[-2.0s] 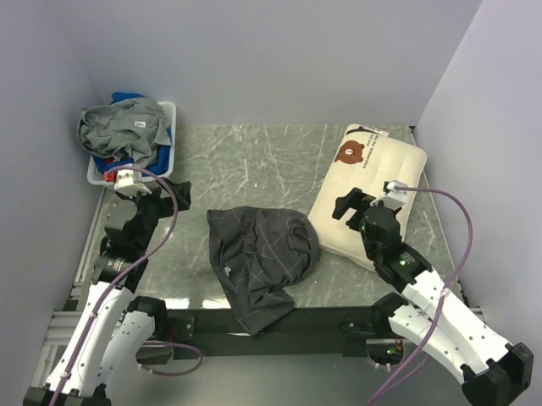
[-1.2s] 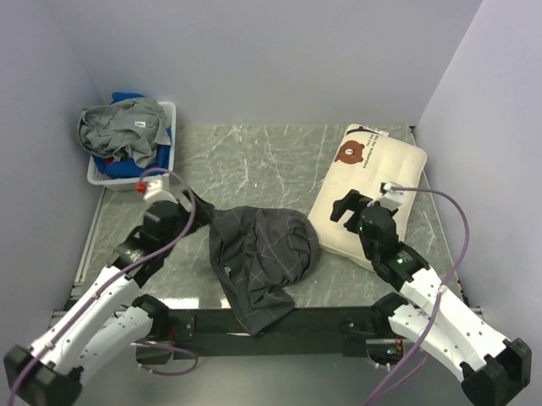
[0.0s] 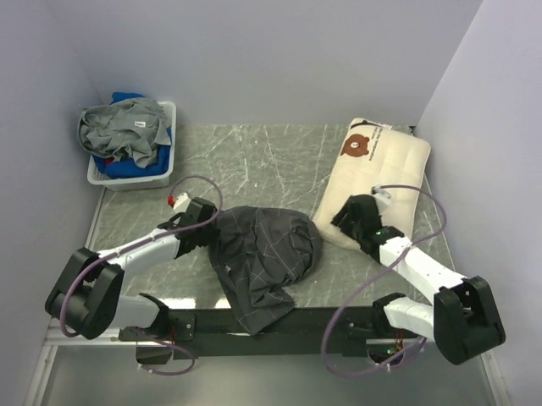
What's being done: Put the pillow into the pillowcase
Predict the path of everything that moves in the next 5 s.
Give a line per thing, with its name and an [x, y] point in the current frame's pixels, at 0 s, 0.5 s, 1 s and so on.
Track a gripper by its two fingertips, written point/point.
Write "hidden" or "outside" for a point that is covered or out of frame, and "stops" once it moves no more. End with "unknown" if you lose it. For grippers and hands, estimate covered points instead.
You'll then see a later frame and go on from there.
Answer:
cream pillow with bear print: [373, 185] [385, 179] stops
dark grey checked pillowcase: [260, 258] [260, 258] [260, 258] [259, 255] [252, 238] [224, 202] [237, 193] [230, 179] [233, 175] [232, 198] [234, 199]
robot's left gripper: [214, 234]/[217, 232] [196, 200]/[198, 197] [203, 222]/[212, 214] [215, 217]/[215, 216] [188, 179]/[188, 179] [118, 139]/[118, 139] [124, 137]/[124, 137] [131, 133]/[131, 133] [150, 155]/[150, 155] [158, 154]/[158, 154] [155, 151]/[155, 151]
robot's right gripper: [335, 218]/[350, 228] [343, 199]/[361, 211] [271, 214]/[293, 209] [264, 228]/[278, 221] [311, 187]/[313, 187] [364, 158]/[364, 158] [365, 105]/[365, 105] [305, 84]/[305, 84] [325, 94]/[325, 94] [282, 149]/[311, 150] [200, 257]/[227, 245]

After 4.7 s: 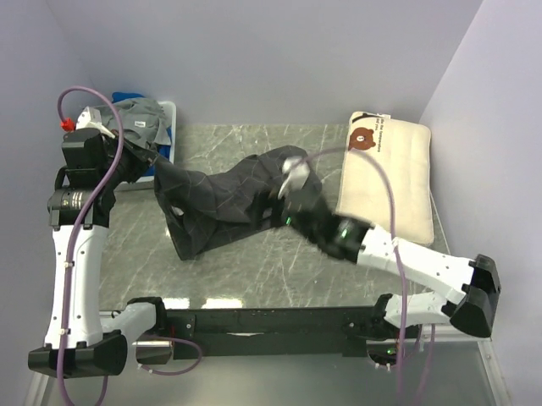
dark grey checked pillowcase: [234, 199] [234, 199] [234, 199] [260, 202] [303, 209] [301, 215] [304, 216] [288, 223] [241, 237] [213, 243] [208, 246]
robot's left gripper: [156, 153]/[156, 153] [155, 152]/[155, 152] [154, 152]/[154, 152] [185, 170]/[185, 170] [261, 246]/[282, 247] [232, 162]/[250, 152] [250, 172]/[266, 167] [238, 182]/[238, 182] [145, 213]/[145, 213] [116, 212]/[128, 192] [183, 202]/[205, 191]
robot's right gripper: [247, 208]/[275, 201] [183, 256]/[210, 246] [197, 252]/[210, 248] [311, 201]/[311, 201] [377, 190]/[379, 191] [376, 193]/[377, 193] [388, 188]/[388, 188] [384, 184]/[384, 184] [349, 179]/[349, 179] [306, 172]/[319, 174] [345, 166]/[371, 176]

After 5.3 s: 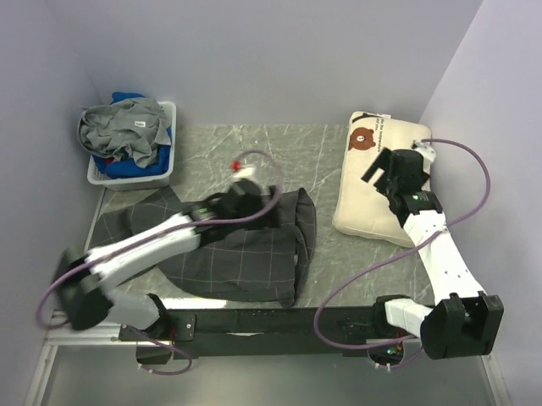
cream pillow with bear print: [385, 179] [385, 179] [377, 183] [351, 189] [325, 179] [321, 177] [327, 184] [346, 207] [357, 224] [352, 226] [327, 230]
robot's left gripper: [257, 218]/[283, 216] [326, 209]/[351, 210] [346, 223]/[347, 223] [282, 184]/[282, 184] [268, 182]/[268, 182] [268, 176]/[268, 176] [267, 169]/[267, 169] [295, 185]/[295, 185] [305, 187]/[311, 187] [295, 188]/[314, 187] [279, 172]/[302, 168]
robot's right gripper: [371, 173]/[397, 189] [393, 185]/[413, 206] [389, 181]/[409, 202] [377, 179]/[400, 196] [349, 181]/[369, 196] [350, 175]/[358, 184] [361, 181]/[361, 181] [372, 232]/[372, 232] [350, 235]/[369, 245] [344, 222]/[367, 233] [341, 215]/[363, 224]

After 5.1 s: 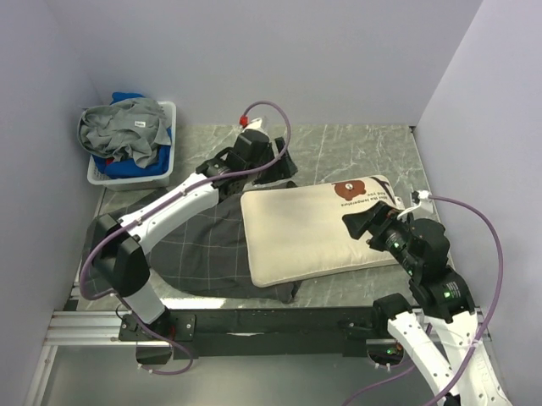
cream pillow with bear print: [320, 231] [320, 231] [347, 233] [374, 236] [379, 238] [379, 237] [382, 235] [389, 233] [390, 234] [390, 236] [387, 241]
robot's left gripper: [273, 174]/[295, 169] [235, 226]/[258, 216] [273, 223]/[273, 223] [310, 216]/[310, 216] [282, 220]/[304, 216] [233, 216]/[253, 206] [256, 218]/[274, 212] [281, 233]/[296, 232] [285, 238]/[293, 238] [288, 238]/[288, 238] [279, 227]/[279, 227]
robot's right gripper: [344, 215]/[366, 224] [332, 204]/[360, 212] [349, 211]/[375, 223] [354, 213]/[378, 227] [327, 212]/[354, 219] [295, 221]/[323, 216] [321, 218]/[322, 218] [337, 204]/[339, 204] [338, 204]/[339, 204] [336, 206]/[337, 206] [325, 224]/[327, 224]

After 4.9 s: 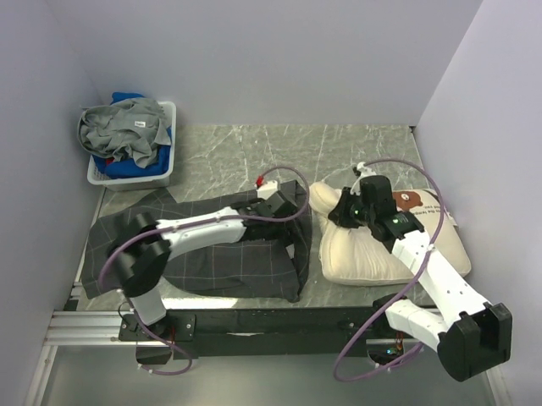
cream pillow with bear print: [390, 239] [378, 249] [363, 245] [353, 237] [351, 233] [352, 233] [353, 236] [352, 239] [350, 237] [348, 235] [346, 232]
robot's left gripper: [280, 232]/[280, 232] [278, 222]/[278, 222] [285, 226]/[285, 226] [277, 237]/[277, 237] [274, 252]/[274, 252] [277, 251]/[278, 251] [297, 220]/[297, 220] [277, 230]/[278, 230] [271, 224]/[271, 224] [282, 227]/[283, 227] [280, 243]/[281, 243]
robot's right gripper: [330, 216]/[331, 216] [309, 246]/[311, 246] [294, 234]/[296, 233] [283, 223]/[285, 222] [287, 209]/[288, 209] [289, 205]/[291, 206] [296, 204]/[298, 205] [278, 216]/[294, 222] [279, 213]/[300, 215] [282, 222]/[282, 222] [277, 206]/[277, 206]

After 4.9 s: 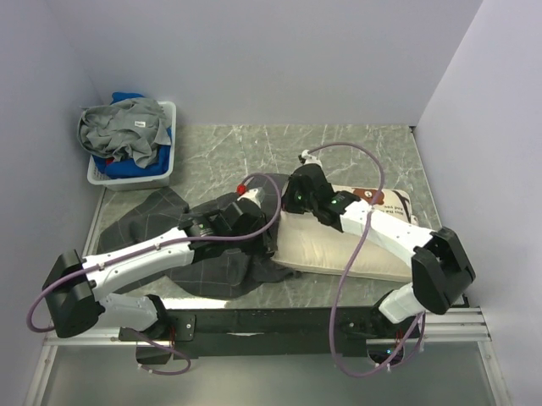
robot's left gripper: [274, 248]/[276, 248] [279, 224]/[286, 222] [251, 209]/[276, 207] [252, 199]/[272, 201] [268, 205]/[269, 205] [274, 185]/[274, 185] [292, 190]/[292, 190] [280, 186]/[303, 186] [265, 177]/[295, 177] [274, 225]/[297, 228] [272, 218]/[272, 218]
robot's right gripper: [280, 203]/[280, 203] [273, 212]/[285, 214] [336, 183]/[360, 195] [286, 221]/[307, 222] [281, 256]/[282, 256] [278, 284]/[278, 284] [299, 273]/[299, 273] [306, 261]/[332, 263] [363, 201]/[389, 217] [346, 209]/[363, 219] [285, 230]/[285, 230]

